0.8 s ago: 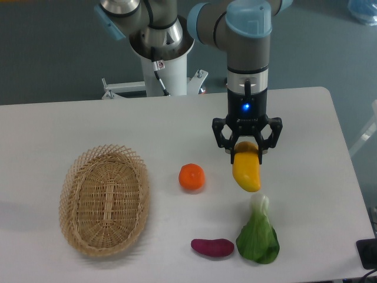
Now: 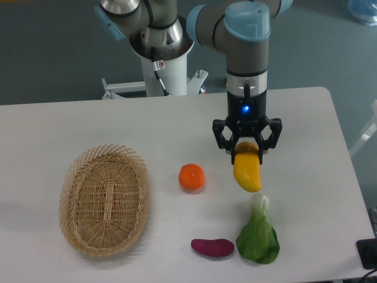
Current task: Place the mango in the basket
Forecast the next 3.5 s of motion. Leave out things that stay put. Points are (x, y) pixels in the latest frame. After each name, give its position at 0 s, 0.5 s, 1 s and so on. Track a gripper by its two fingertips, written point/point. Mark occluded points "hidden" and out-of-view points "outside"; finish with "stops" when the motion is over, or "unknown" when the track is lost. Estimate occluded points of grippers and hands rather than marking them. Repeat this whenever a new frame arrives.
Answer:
yellow mango: (247, 167) (239, 177) (185, 192) (152, 199) (118, 207) (112, 210) (113, 212) (114, 213)
gripper: (257, 163)/(237, 163) (249, 173)/(229, 174) (195, 186)/(176, 187) (133, 195)/(116, 193) (120, 201)/(101, 197) (126, 202)/(94, 197) (146, 200)/(114, 194) (213, 171)/(181, 162)

